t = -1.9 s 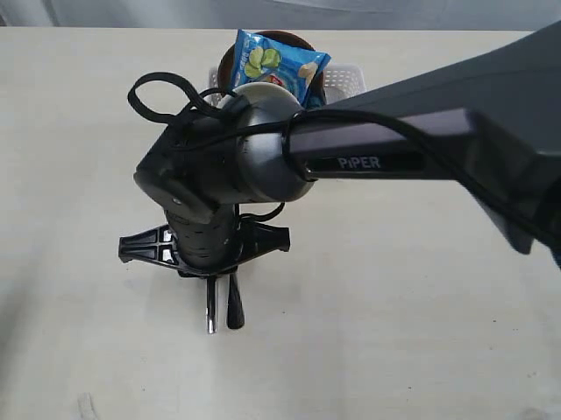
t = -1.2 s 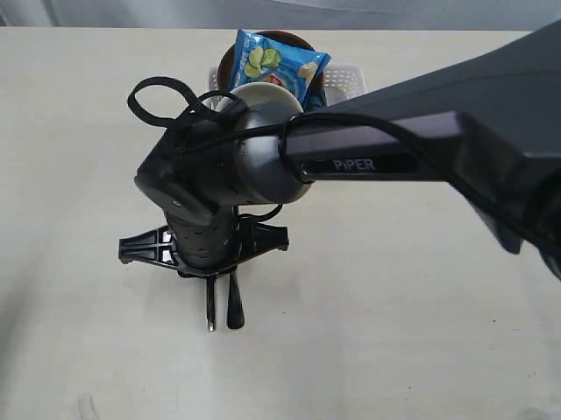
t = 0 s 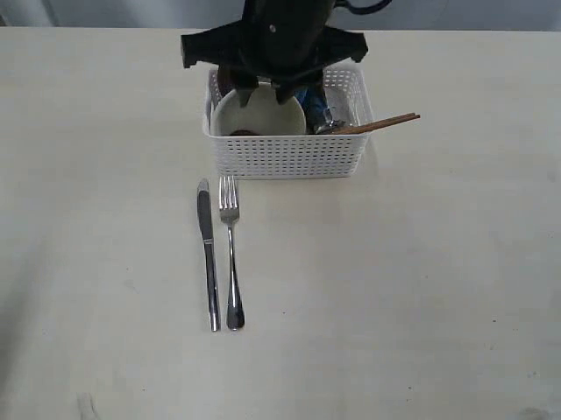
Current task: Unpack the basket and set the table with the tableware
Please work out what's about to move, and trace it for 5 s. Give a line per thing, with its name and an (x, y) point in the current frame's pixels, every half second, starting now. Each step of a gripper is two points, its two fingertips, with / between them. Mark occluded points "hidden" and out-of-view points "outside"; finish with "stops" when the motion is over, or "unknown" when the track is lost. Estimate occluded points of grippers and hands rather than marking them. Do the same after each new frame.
white bowl: (259, 122) (259, 122) (255, 104) (249, 76) (243, 47) (290, 22) (339, 39) (347, 180) (373, 237) (373, 252) (371, 251)
white plastic basket: (288, 123) (288, 123) (285, 121) (280, 120) (276, 118) stops
wooden chopsticks: (356, 129) (356, 129) (351, 130) (342, 130) (333, 130) stops
robot's right gripper: (240, 101)/(279, 98) (265, 97)/(293, 78) (277, 103)/(289, 92) (282, 86)/(285, 84) (281, 22)/(284, 19) outside (400, 12)/(405, 10) (411, 166)/(415, 166) (425, 255)/(429, 256) (420, 265)/(424, 266) (402, 215)/(438, 218)

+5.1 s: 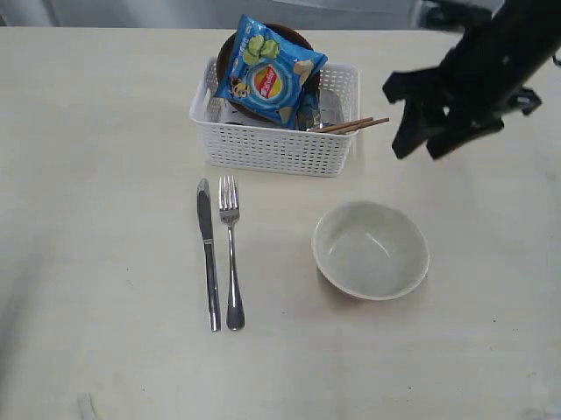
brown plate: (268, 73) (268, 73) (268, 73) (266, 77) (265, 78) (261, 73) (265, 50) (285, 17) (344, 46) (409, 108) (409, 132)
blue chip bag: (268, 74) (268, 74) (268, 74) (266, 78) (264, 81) (258, 77) (253, 80) (249, 83) stops
white plastic basket: (275, 117) (275, 117) (275, 117) (275, 117) (275, 117) (266, 114) stops
shiny metal cup: (317, 115) (317, 115) (317, 115) (315, 117) (314, 117) (304, 118) stops
wooden chopsticks: (331, 130) (331, 130) (331, 130) (331, 130) (331, 130) (316, 132) (305, 133) stops
robot's right gripper: (394, 157)/(428, 159) (256, 78)/(286, 66) (283, 8)/outside (283, 34)/(310, 15) (278, 51)/(299, 27) (289, 41)/(291, 38) (292, 16)/(294, 14) outside outside (482, 88)/(485, 89) (442, 132)/(443, 132)

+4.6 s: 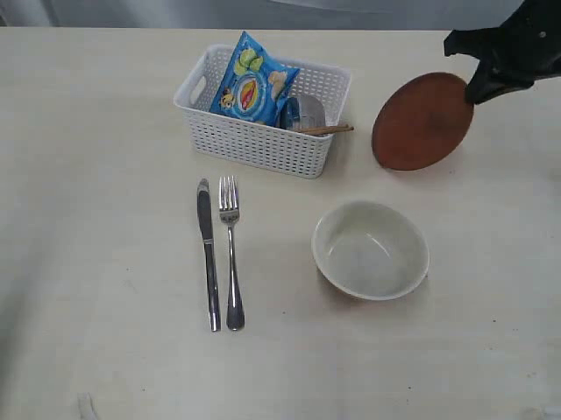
brown plate: (422, 121) (405, 135) (392, 146) stops
blue chip bag: (252, 85) (252, 85) (252, 85) (252, 85) (252, 85) (253, 83) (258, 40) (371, 7) (434, 34) (412, 107) (400, 132)
robot's right gripper: (467, 98)/(470, 98) (441, 132)/(443, 133) (427, 69)/(459, 77) (280, 33)/(321, 35) (266, 82)/(306, 80) (273, 85)/(277, 84) (270, 40)/(271, 40) outside (487, 0)/(488, 0) (438, 107)/(438, 108) (423, 142)/(424, 142)

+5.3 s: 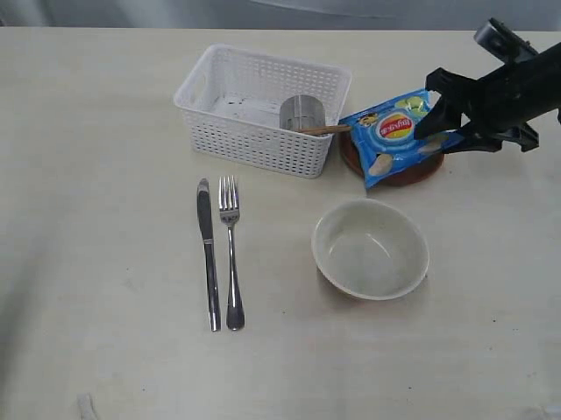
brown plate: (392, 146) (392, 146) (392, 146) (392, 146) (392, 146) (392, 146) (392, 146) (392, 146) (384, 143) (377, 141) (377, 141)
blue chip bag: (399, 136) (400, 143) (400, 143) (400, 143) (400, 143) (397, 141) (393, 139) (389, 136) (382, 133) (377, 131) (377, 131)
robot's right gripper: (414, 134)/(438, 148) (423, 111)/(463, 128) (448, 115)/(448, 115) (433, 136)/(433, 136) (448, 134)/(448, 134) (442, 149)/(442, 149) (438, 152)/(438, 152) (461, 157)/(461, 157) (437, 172)/(437, 172) (431, 151)/(431, 151) (376, 37)/(419, 49)

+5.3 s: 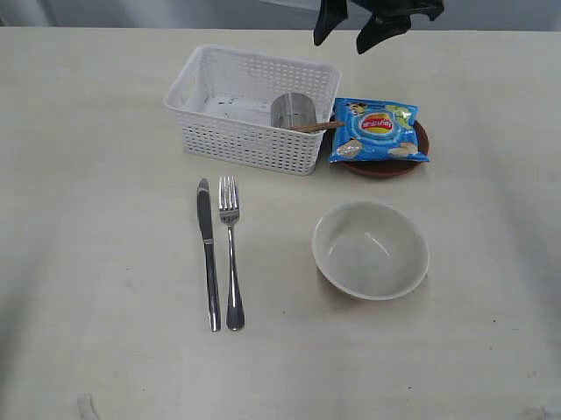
steel table knife: (209, 255) (209, 255) (209, 255) (211, 297) stops
steel fork: (231, 253) (231, 253) (231, 253) (232, 260) (232, 260) (232, 260) (232, 260) (232, 260) (232, 260) (235, 258) (248, 257)
white plastic basket: (253, 109) (238, 113) (224, 117) (170, 104) stops
shiny metal cup: (294, 116) (279, 115) (265, 115) (215, 105) stops
wooden chopsticks: (295, 130) (284, 130) (273, 129) (223, 125) (215, 121) (215, 121) hidden hidden hidden hidden (215, 121)
robot's right gripper: (315, 40)/(357, 49) (317, 92)/(341, 97) (294, 98)/(298, 99) (244, 86)/(246, 87) (220, 69)/(255, 81) (260, 65)/(281, 67) (220, 167)/(245, 163) (205, 247)/(242, 238) (212, 262)/(247, 254) (229, 256)/(233, 255) (252, 255)/(257, 255)

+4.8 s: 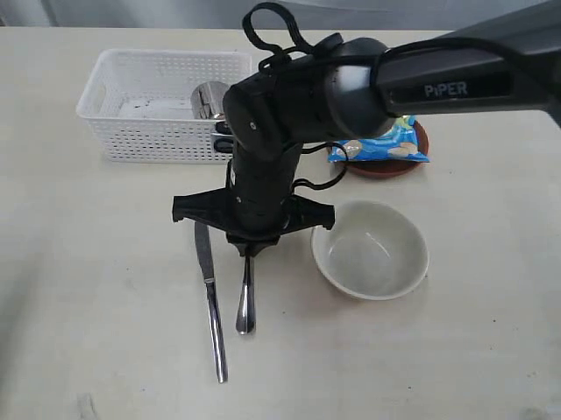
steel table knife: (211, 297) (211, 297) (211, 297) (211, 297) (211, 297) (211, 297) (208, 296) (197, 286) (211, 254) (223, 258) (228, 265)
steel fork: (248, 251) (248, 263) (248, 265) stops
robot's right gripper: (245, 248)/(250, 248) (243, 260)/(248, 260) (243, 261)/(248, 261) (231, 252)/(265, 250) (188, 289)/(224, 275) (196, 320)/(230, 304) (202, 319)/(223, 308) (183, 291)/(192, 288) (202, 268)/(212, 269) (224, 277)/(234, 278) (221, 274)/(231, 274)

